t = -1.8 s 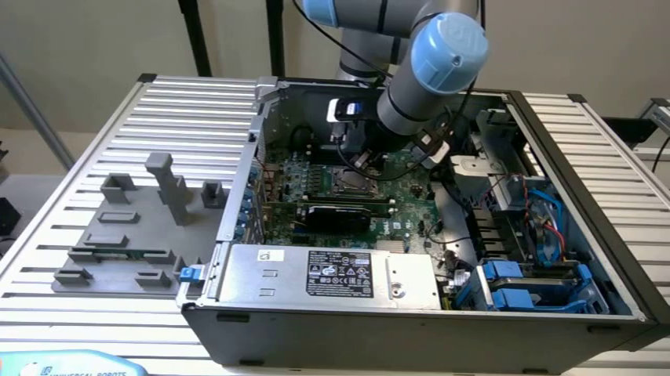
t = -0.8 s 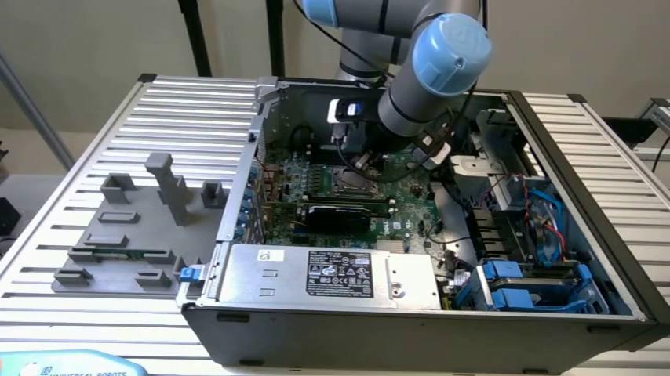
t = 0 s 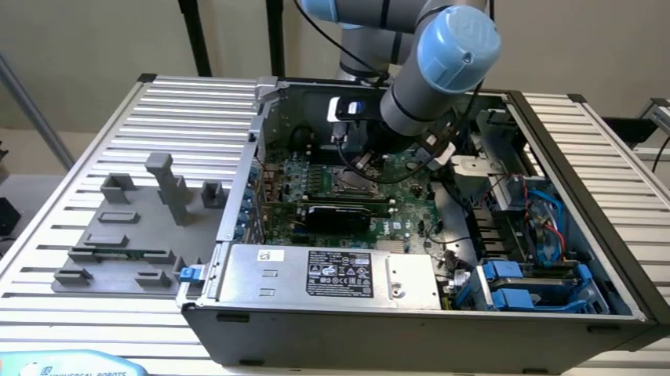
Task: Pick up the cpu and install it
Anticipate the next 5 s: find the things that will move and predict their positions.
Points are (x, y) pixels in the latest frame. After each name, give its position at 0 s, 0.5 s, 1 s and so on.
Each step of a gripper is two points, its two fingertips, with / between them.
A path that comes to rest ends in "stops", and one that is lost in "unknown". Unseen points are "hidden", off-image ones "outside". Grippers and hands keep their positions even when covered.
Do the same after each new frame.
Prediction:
metal CPU socket lever: (376, 183) (374, 183) (373, 183) (372, 183) (369, 183) (365, 184) (361, 185) (358, 186) stops
gripper: (361, 166)/(362, 166) (361, 168)/(361, 167) (360, 170)/(361, 170) (360, 173)/(360, 172) (358, 175)/(358, 175) (352, 176)/(352, 176) (347, 177)/(347, 177) (342, 178)/(342, 178) (338, 179)/(338, 179) (335, 183)/(336, 182) (332, 184)/(332, 184)

